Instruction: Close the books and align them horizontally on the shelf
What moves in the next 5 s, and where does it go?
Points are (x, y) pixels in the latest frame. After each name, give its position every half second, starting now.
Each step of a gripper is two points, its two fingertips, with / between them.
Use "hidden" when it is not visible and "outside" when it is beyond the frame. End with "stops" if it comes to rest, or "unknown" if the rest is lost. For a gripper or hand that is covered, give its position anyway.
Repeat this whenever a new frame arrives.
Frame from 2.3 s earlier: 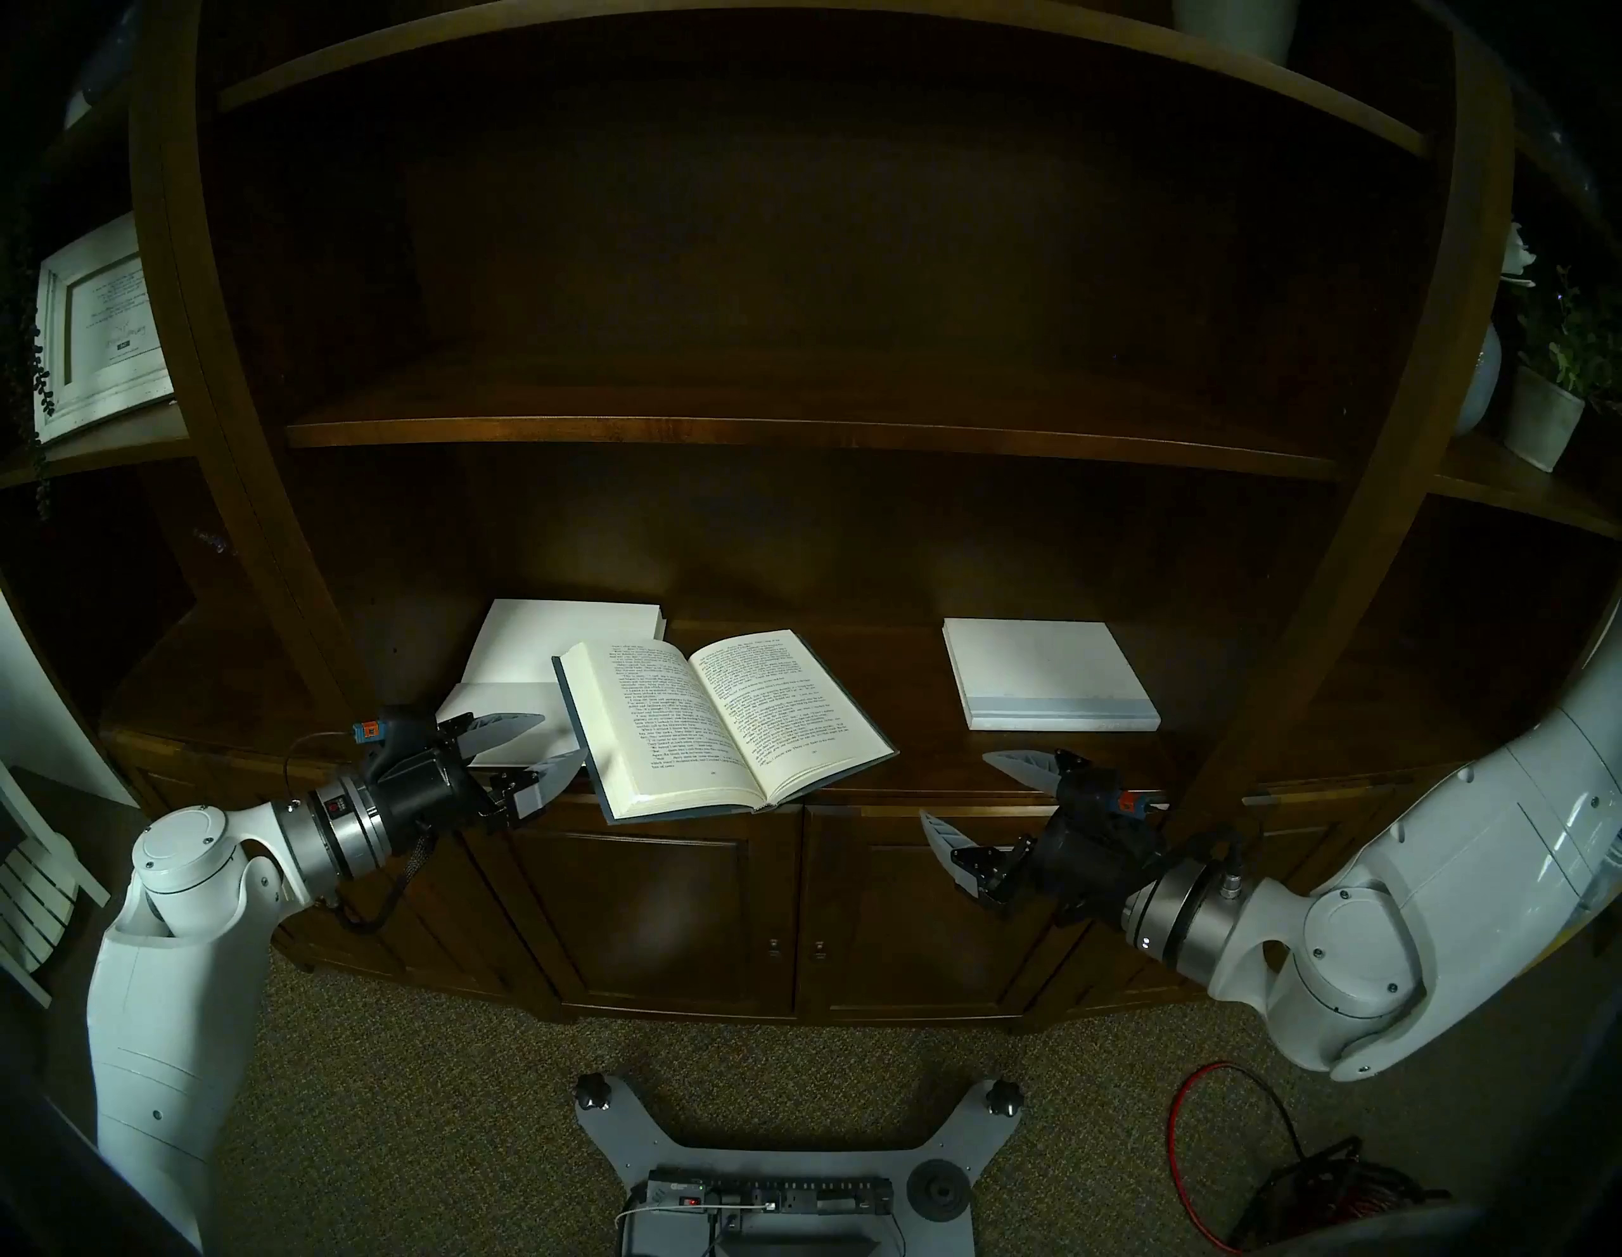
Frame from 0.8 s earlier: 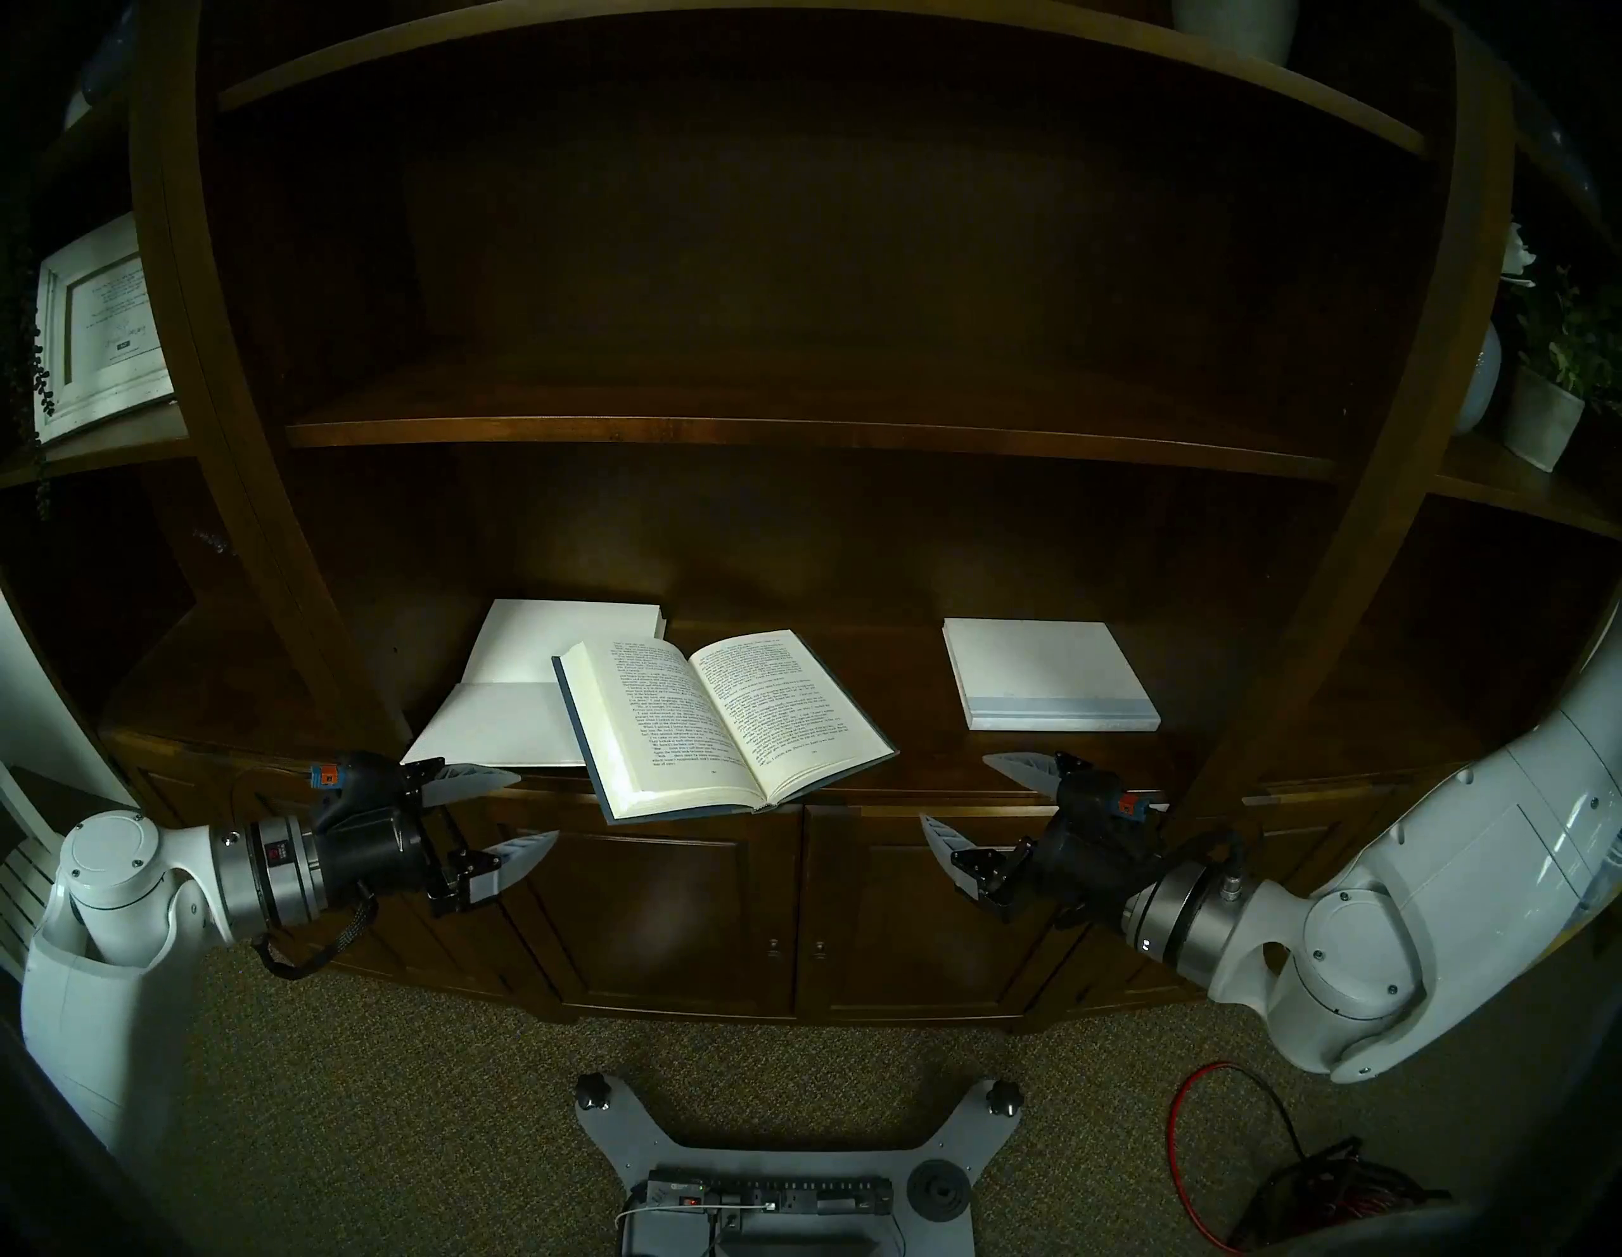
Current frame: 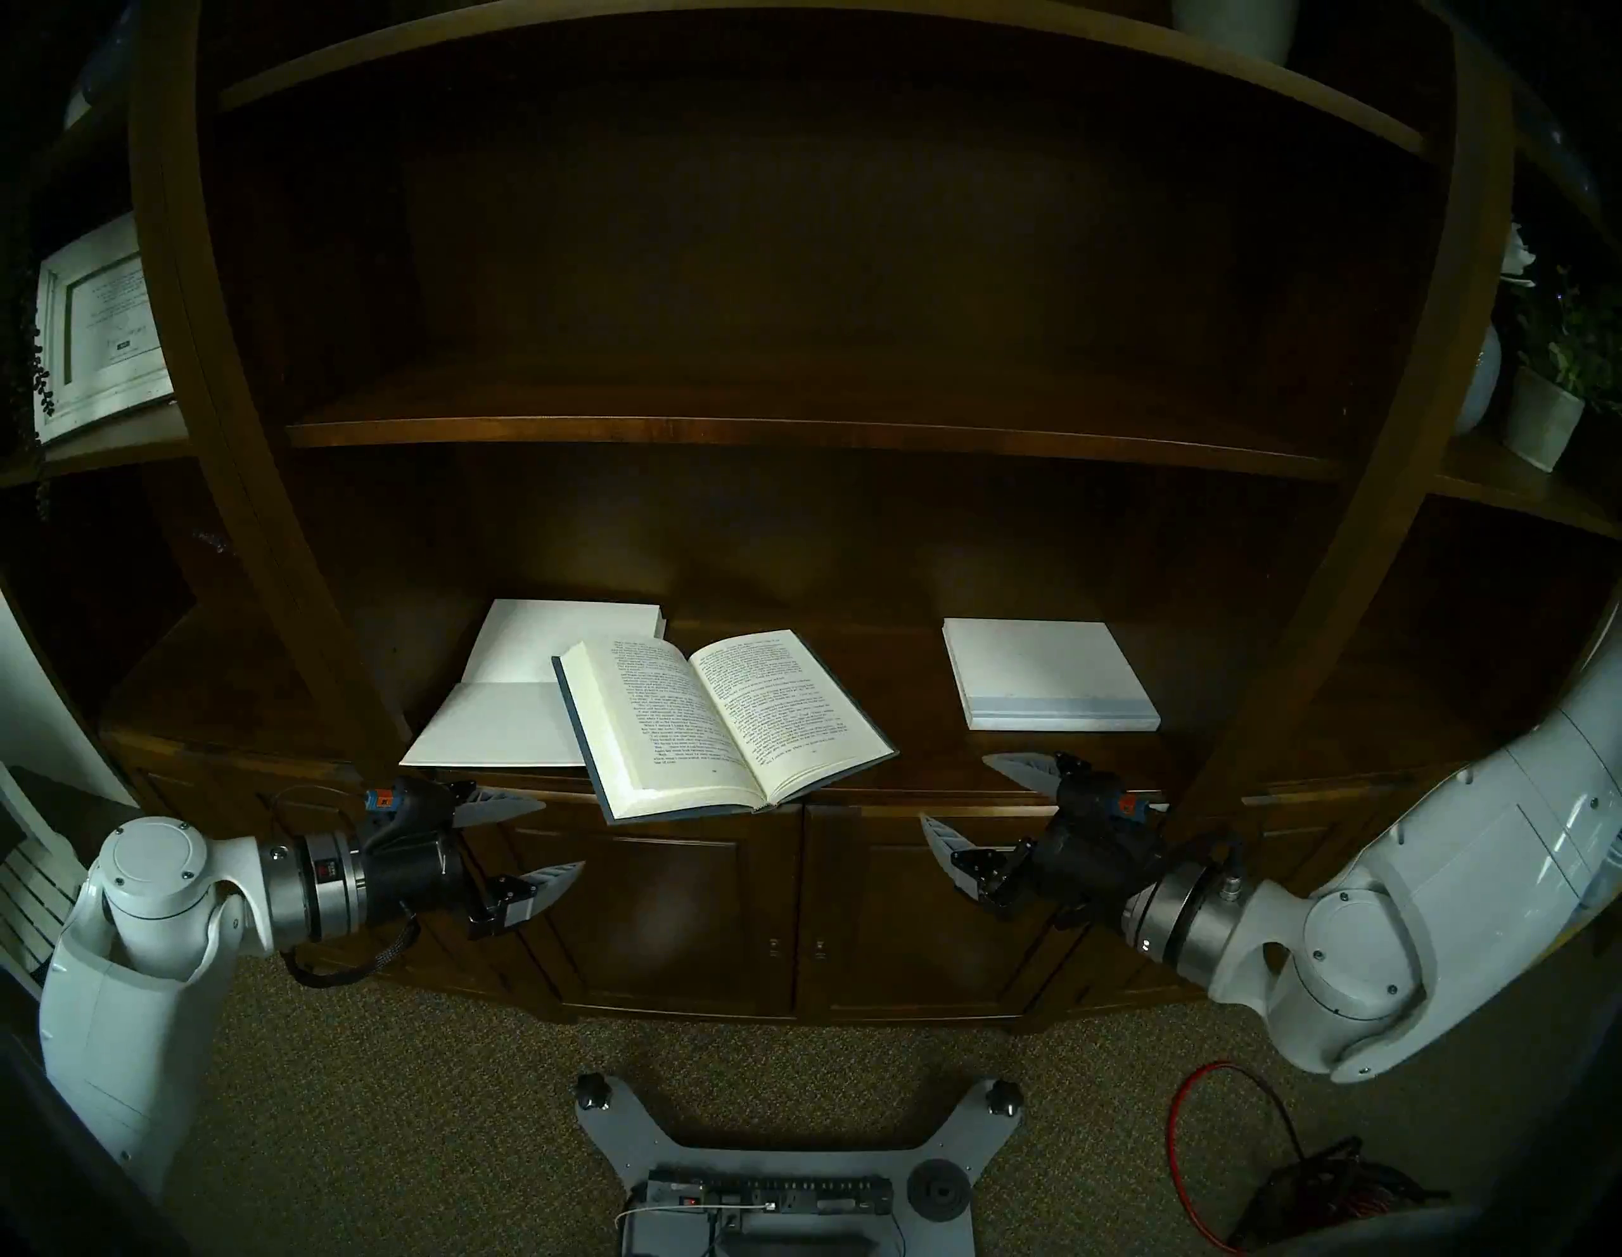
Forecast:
blue hardcover book: (722, 727) (722, 727) (738, 715) (754, 702) (770, 689) (791, 695) stops
white book with cover illustration: (542, 684) (542, 684) (547, 675) (553, 666) (558, 656) stops
robot's left gripper: (502, 808)/(538, 870) (515, 786)/(554, 840) (539, 751)/(580, 805) (582, 700)/(627, 751) (635, 672)/(685, 710) (580, 610)/(626, 634) (493, 554)/(533, 581) (450, 663)/(485, 699) (470, 744)/(510, 778) (515, 740)/(563, 764) (535, 709)/(588, 728)

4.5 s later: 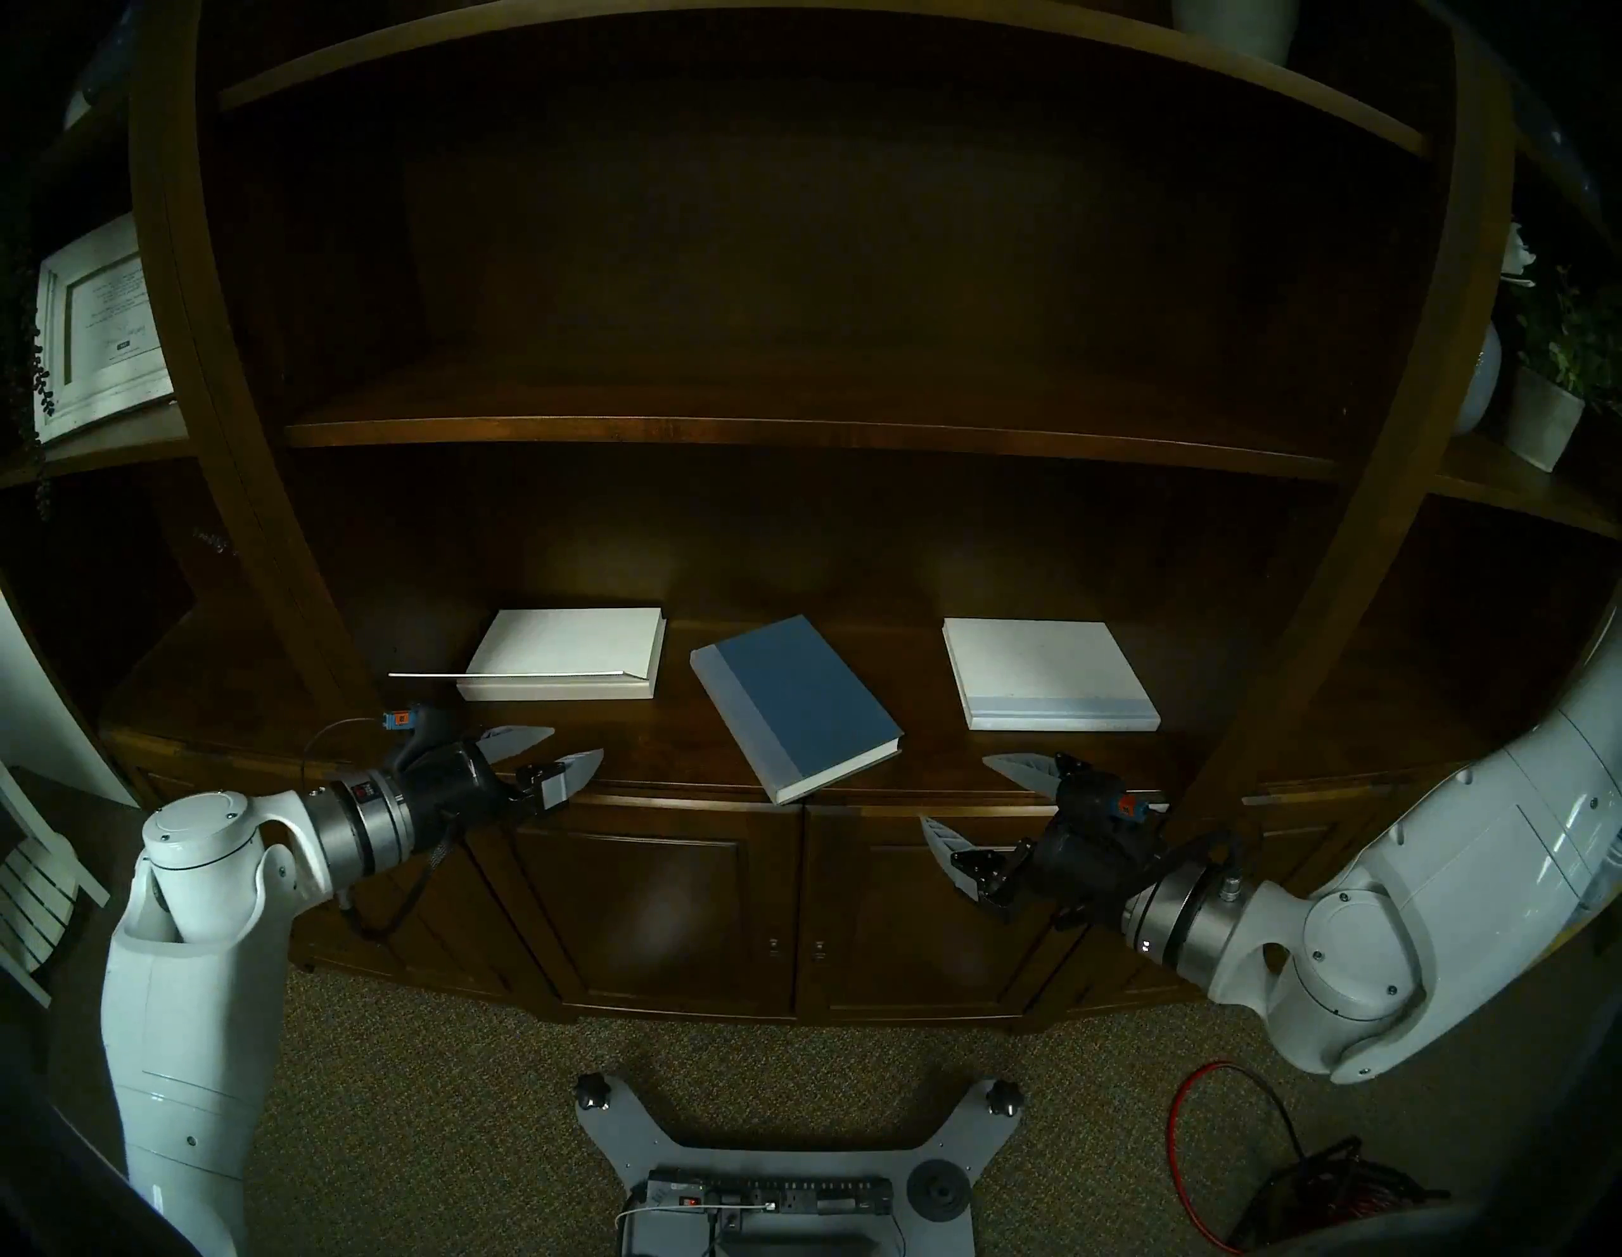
robot's left gripper: (515, 740)/(563, 764) (535, 709)/(588, 728) (538, 667)/(594, 683) (534, 629)/(591, 642) (524, 647)/(581, 654) (545, 595)/(598, 609) (551, 656)/(601, 679) (530, 729)/(580, 761) (509, 734)/(567, 760) stops
robot's right gripper: (1019, 783)/(959, 839) (1019, 783)/(959, 839) (1019, 783)/(959, 839) (1019, 783)/(960, 839) (1019, 784)/(959, 839) (1019, 784)/(959, 839) (1019, 784)/(959, 839) (1019, 783)/(959, 839) (1019, 783)/(959, 839) (999, 780)/(942, 840) (918, 744)/(863, 812)

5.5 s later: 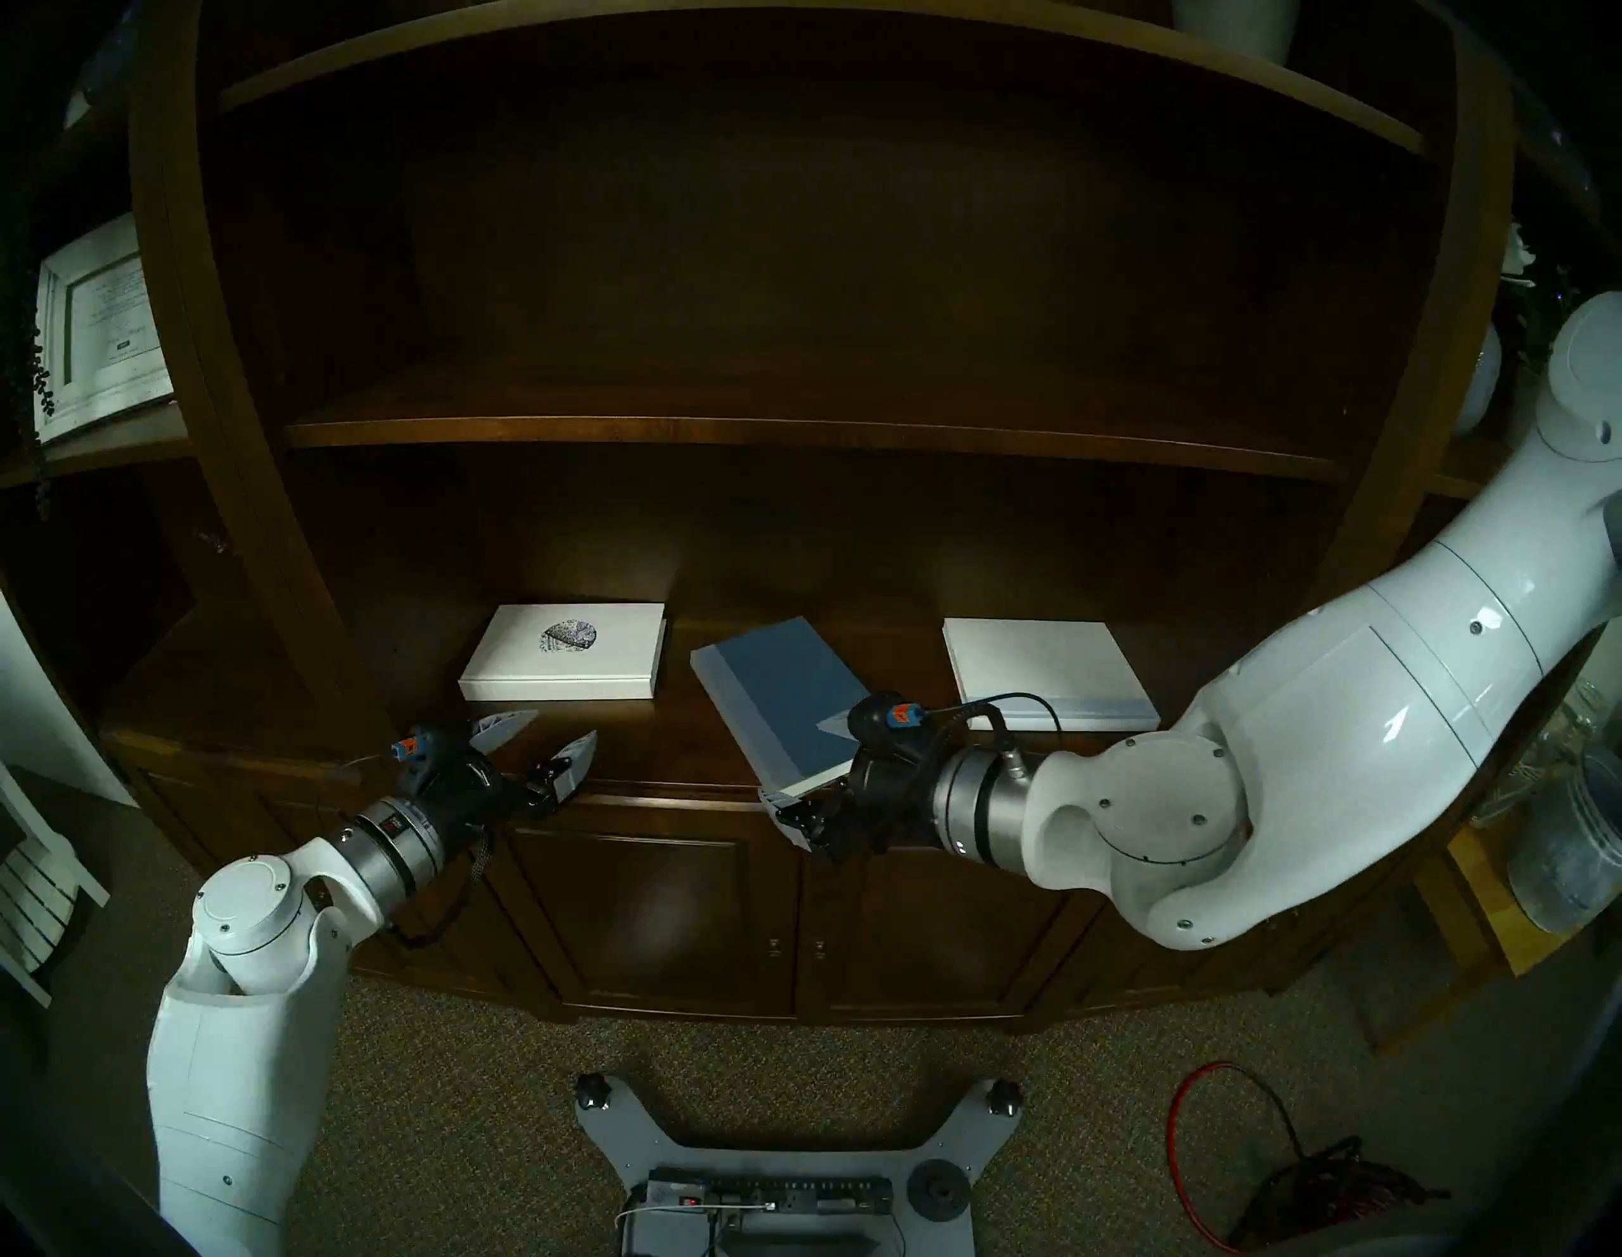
blue hardcover book: (796, 705) (796, 705) (796, 705) (799, 701) (802, 696) (811, 687) (821, 674) stops
robot's right gripper: (850, 736)/(794, 800) (828, 751)/(770, 802) (820, 767)/(762, 820) (827, 752)/(770, 808) (841, 739)/(785, 795) (884, 723)/(832, 778) (920, 695)/(868, 749) (955, 649)/(905, 701) (951, 667)/(895, 720) (906, 663)/(836, 707) (899, 642)/(823, 668)

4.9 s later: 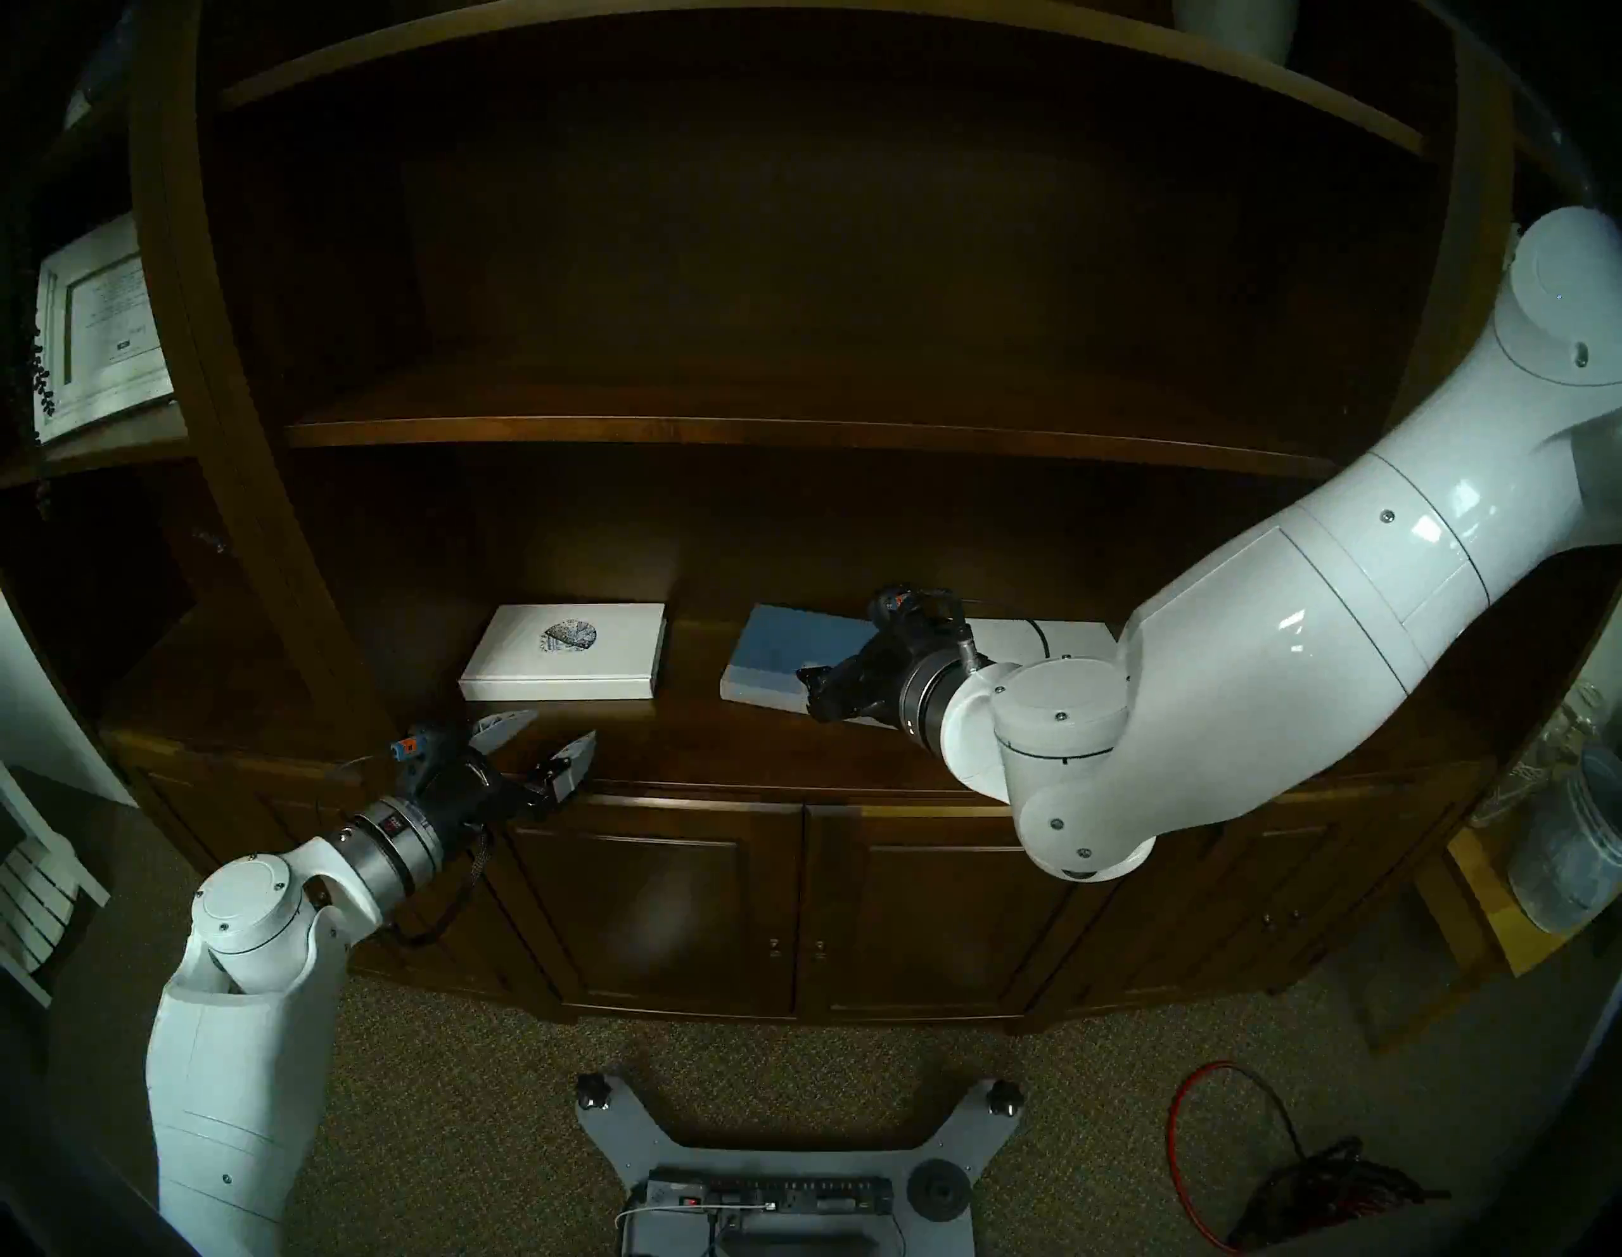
robot's right gripper: (899, 644)/(823, 674) (879, 686)/(808, 703) (857, 741)/(792, 753) (871, 724)/(808, 737) (875, 704)/(814, 726) (883, 702)/(821, 725) (875, 705)/(811, 730) (902, 684)/(838, 719) (937, 663)/(874, 714) (945, 638)/(881, 692) (950, 629)/(884, 682)

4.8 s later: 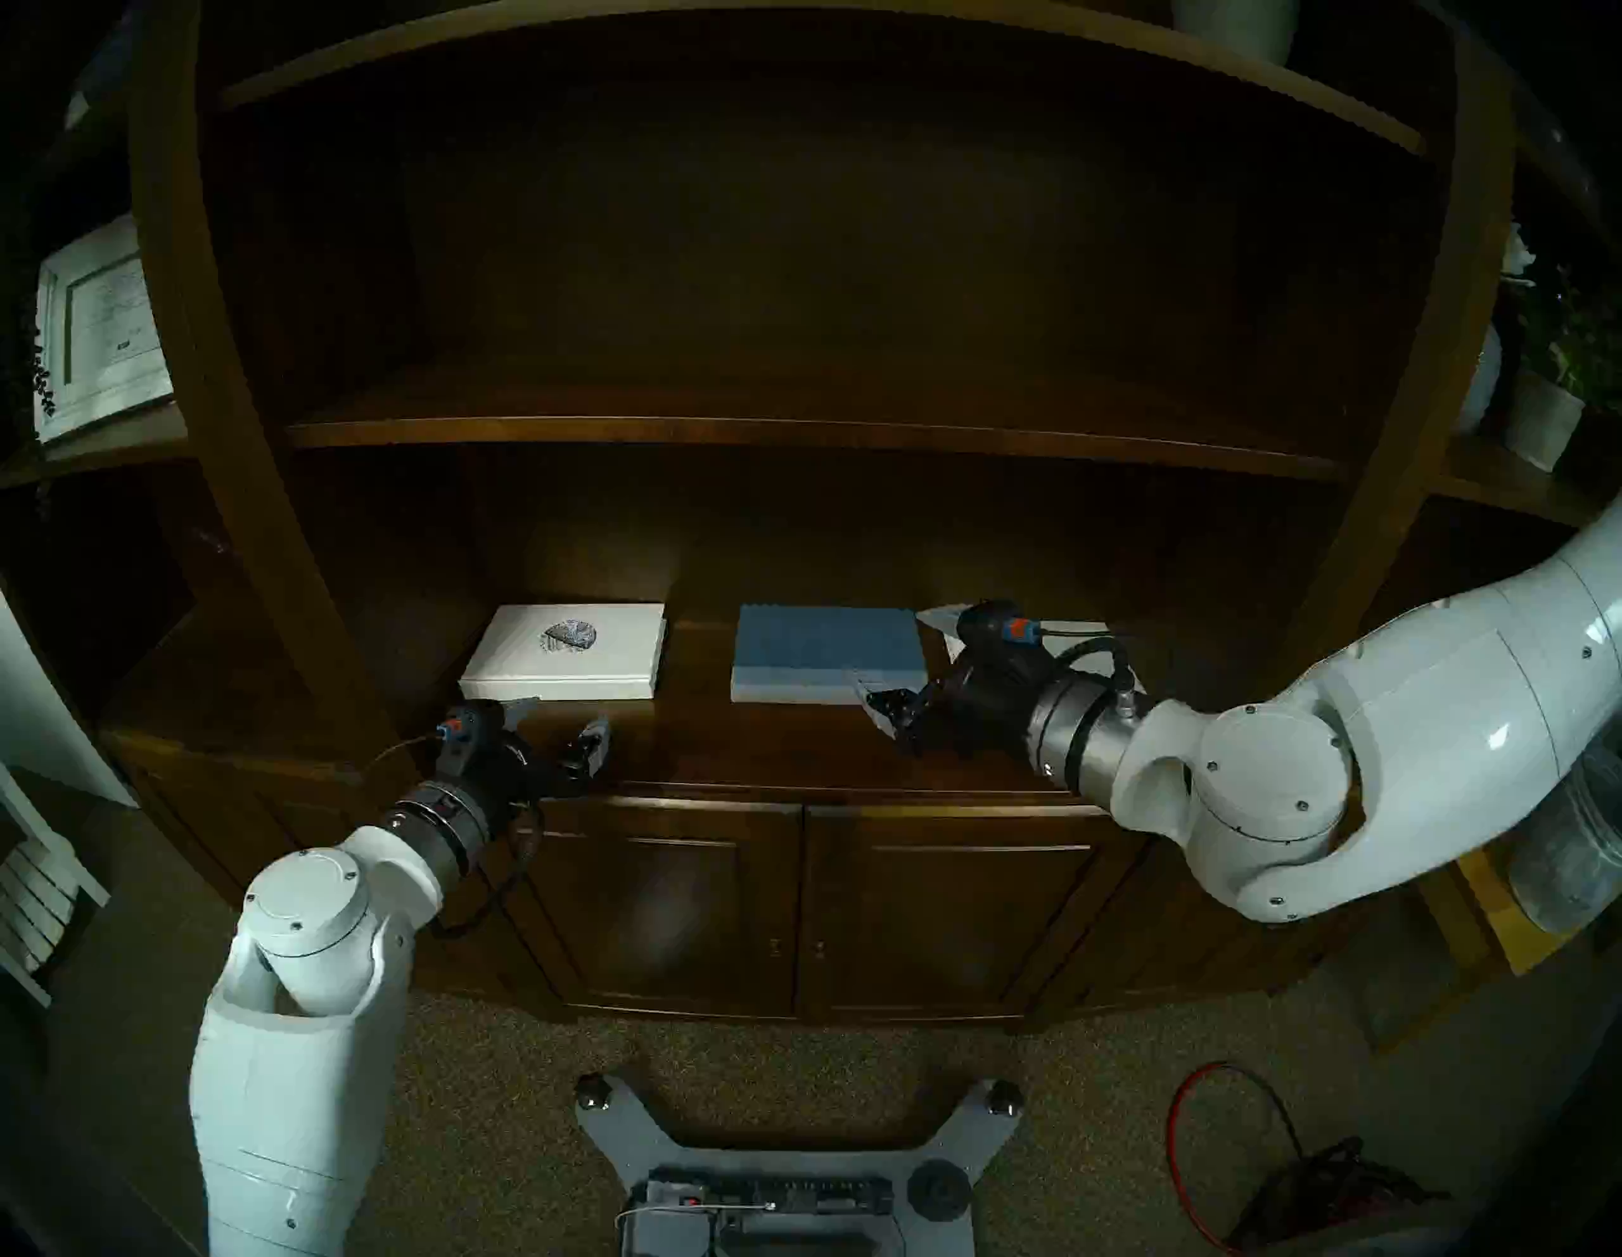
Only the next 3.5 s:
robot's left gripper: (513, 716)/(584, 733) (489, 746)/(560, 748) (473, 719)/(541, 719) (490, 717)/(556, 718) (495, 700)/(560, 703) (501, 692)/(566, 698) (524, 668)/(587, 677) (520, 644)/(583, 660)

